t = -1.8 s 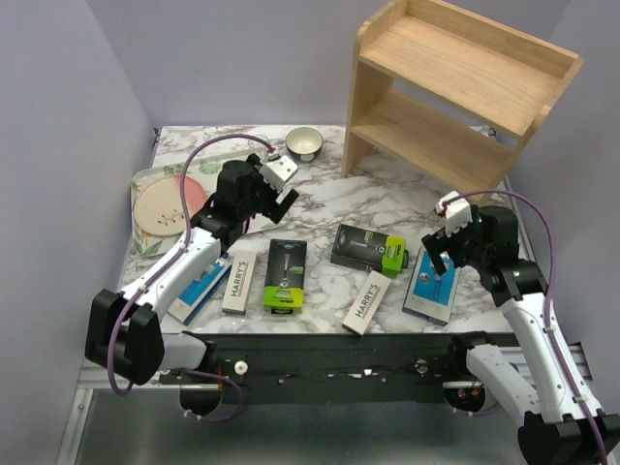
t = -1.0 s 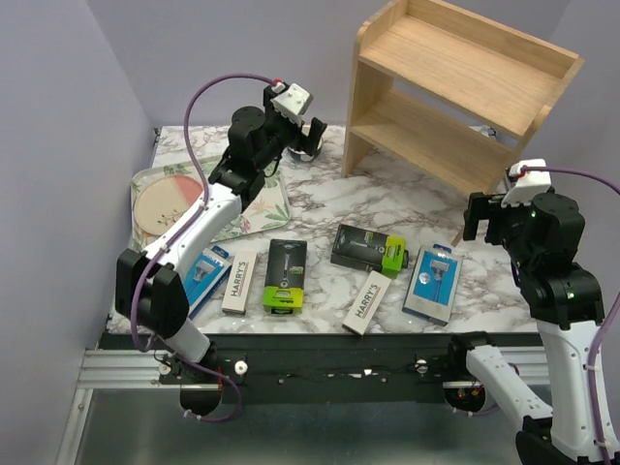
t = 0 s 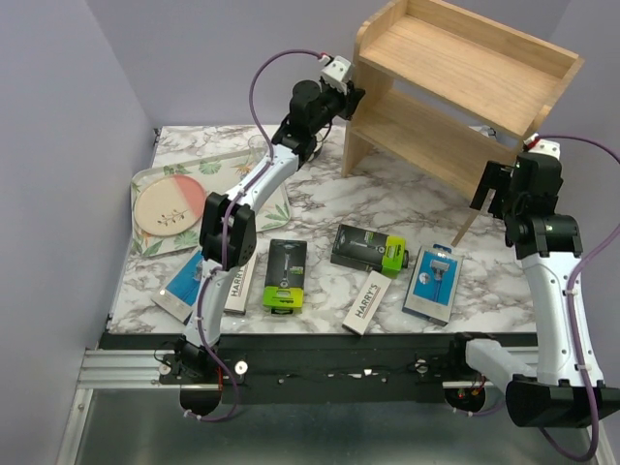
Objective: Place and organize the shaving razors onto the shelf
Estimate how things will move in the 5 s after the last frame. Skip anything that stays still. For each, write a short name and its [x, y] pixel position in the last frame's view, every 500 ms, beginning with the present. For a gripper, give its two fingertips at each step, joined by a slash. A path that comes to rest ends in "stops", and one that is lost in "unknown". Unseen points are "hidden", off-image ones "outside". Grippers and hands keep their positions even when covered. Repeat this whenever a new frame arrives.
wooden shelf: [449, 114] [427, 102] [424, 96] [435, 97] [436, 97] [434, 95] stops
robot's left gripper: [357, 88]/[361, 90] [331, 103]/[335, 104] [330, 116]/[343, 122] [343, 121]/[358, 129] [339, 126]/[355, 133] [333, 121]/[349, 129] [308, 125]/[338, 137] [277, 171]/[308, 183] [294, 225]/[318, 237] [314, 233]/[335, 246] [320, 233]/[340, 246]
robot's right gripper: [485, 195]/[525, 206] [483, 163]/[520, 169] [489, 142]/[525, 147] [479, 156]/[514, 158] [495, 147]/[521, 149] [491, 150]/[502, 150] [483, 156]/[513, 158] [479, 190]/[513, 189] [420, 246]/[435, 235] [411, 247]/[422, 243] [407, 246]/[417, 243]

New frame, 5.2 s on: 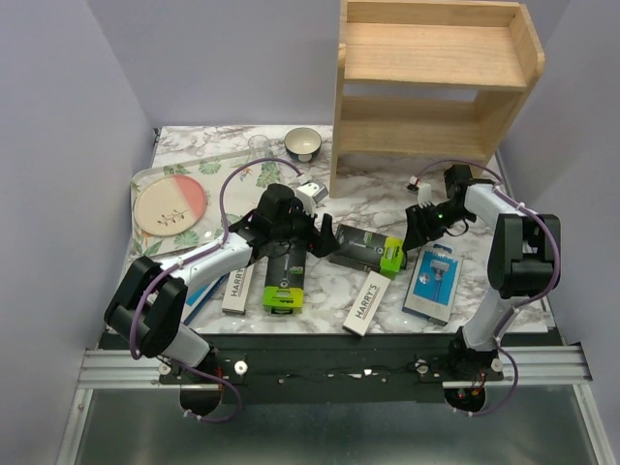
black and green razor box: [367, 251] [365, 249] [364, 249] [361, 247] [356, 243] [347, 230] [346, 226] [347, 230] [349, 231] [358, 217] [373, 190]
robot's left gripper: [320, 234]/[340, 247] [320, 234]/[340, 247] [319, 234]/[339, 247] [319, 233]/[339, 246] [312, 223]/[336, 228] [297, 239]/[316, 225] [325, 244]/[342, 221] [328, 257]/[342, 229] [335, 246]/[342, 231] [337, 235]/[344, 225] [353, 197]/[362, 191]
robot's right gripper: [403, 249]/[412, 245] [402, 258]/[409, 254] [403, 265]/[409, 261] [395, 264]/[399, 262] [388, 239]/[388, 239] [373, 230]/[373, 230] [368, 233]/[368, 233] [363, 238]/[363, 238] [362, 249]/[362, 249] [365, 254]/[365, 254] [372, 241]/[372, 241]

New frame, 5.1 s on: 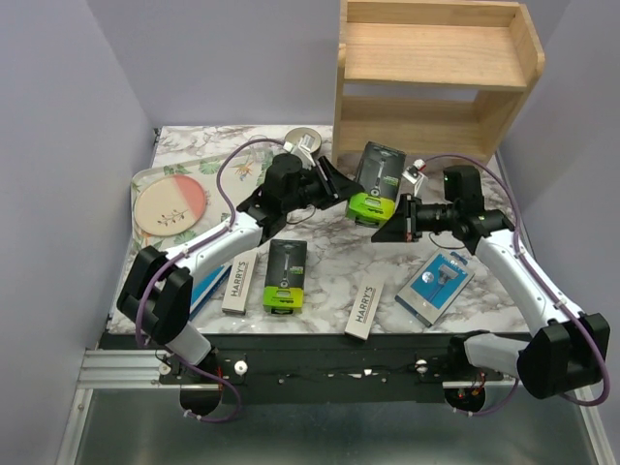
black and green razor box: [376, 184] [376, 171] [370, 163] [364, 170] [342, 222] [335, 261] [334, 264] [334, 263] [332, 263] [342, 263] [353, 263]
robot's left gripper: [354, 193]/[362, 187] [350, 174]/[359, 168] [343, 162]/[351, 155] [340, 156]/[346, 149] [331, 163]/[344, 146] [312, 195]/[332, 184] [293, 216]/[318, 214] [276, 224]/[298, 219] [304, 221]/[322, 216] [326, 238]/[343, 236] [345, 238]/[345, 238]
robot's right gripper: [372, 238]/[372, 238] [368, 192]/[368, 192] [373, 177]/[375, 176] [401, 182]/[401, 182] [396, 171]/[396, 171] [379, 243]/[396, 226] [359, 255]/[356, 224] [347, 295]/[332, 268] [348, 290]/[342, 276] [359, 288]/[355, 272] [376, 270]/[378, 252]

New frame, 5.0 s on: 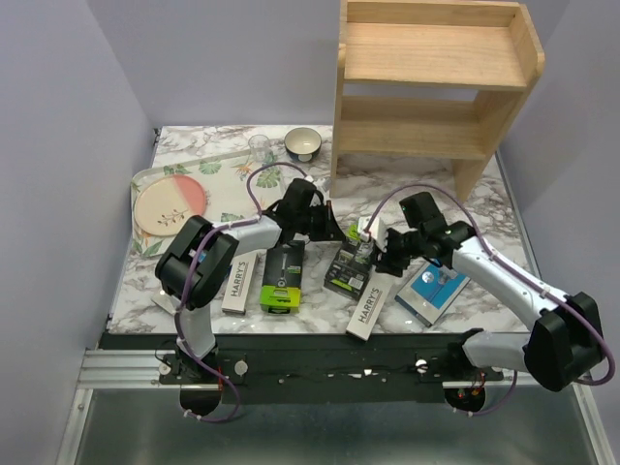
black and green razor box: [353, 263] [354, 263] [354, 263] [357, 259] [355, 237] [346, 233] [349, 237] [343, 240] [332, 249] [331, 257] [334, 256]
robot's left gripper: [345, 238]/[345, 238] [335, 237]/[344, 239] [333, 279]/[333, 279] [337, 289]/[337, 289] [343, 283]/[343, 283] [338, 254]/[340, 253] [314, 242]/[331, 228] [312, 231]/[324, 215] [317, 218]/[330, 203] [299, 242]/[319, 231] [305, 262]/[320, 256]
robot's right gripper: [376, 270]/[378, 252] [383, 242]/[400, 234] [371, 229]/[387, 226] [360, 235]/[374, 233] [356, 212]/[367, 207] [337, 258]/[341, 249] [334, 258]/[338, 248] [324, 270]/[324, 256] [330, 284]/[335, 272] [341, 275]/[355, 266] [345, 271]/[360, 273]

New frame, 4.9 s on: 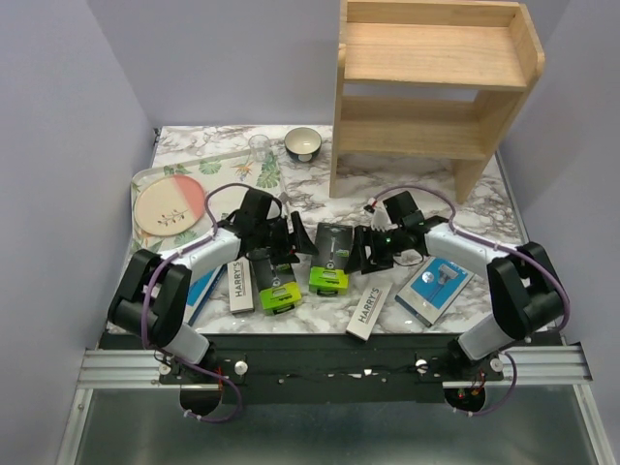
black and green razor box: [331, 259] [346, 243] [350, 232] [350, 232] [352, 230] [352, 222] [354, 216] stops
robot's left gripper: [300, 260]/[318, 253] [326, 244]/[341, 238] [318, 266]/[330, 259] [334, 265]/[340, 259] [345, 260]/[345, 260] [343, 247]/[343, 247] [349, 233]/[349, 233] [356, 239]/[356, 239] [347, 255]/[353, 249] [355, 267]/[360, 262] [355, 258]/[361, 252]
robot's right gripper: [345, 270]/[361, 271] [356, 253]/[364, 255] [361, 240]/[369, 243] [362, 241]/[369, 243] [363, 239]/[370, 242] [365, 232]/[382, 242] [360, 239]/[370, 258] [364, 229]/[372, 251] [367, 220]/[376, 240] [369, 229]/[380, 247] [369, 219]/[380, 234]

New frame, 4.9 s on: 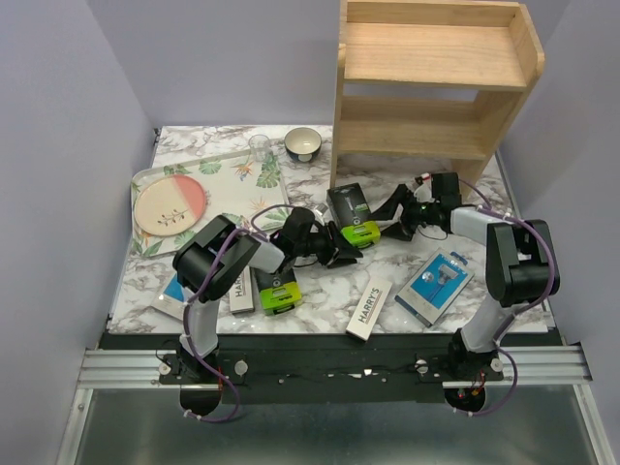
black and green razor box: [353, 216] [349, 218] [346, 218] [346, 218] [347, 212] [349, 200] [355, 177] [365, 149] [374, 123] [367, 126] [366, 127]
robot's left gripper: [356, 259]/[361, 253] [350, 255]/[354, 250] [346, 251]/[346, 250] [345, 247]/[345, 247] [347, 243]/[347, 243] [335, 233]/[341, 232] [316, 214]/[322, 215] [315, 212]/[321, 214] [315, 215]/[321, 216] [313, 213]/[320, 215] [310, 200]/[314, 201]
robot's right gripper: [369, 218]/[380, 233] [358, 225]/[370, 239] [354, 225]/[367, 242] [353, 230]/[366, 249] [347, 225]/[356, 241] [360, 218]/[368, 224] [376, 193]/[382, 197] [386, 165]/[393, 172] [381, 142]/[389, 150] [369, 136]/[384, 149] [385, 153]/[407, 156]

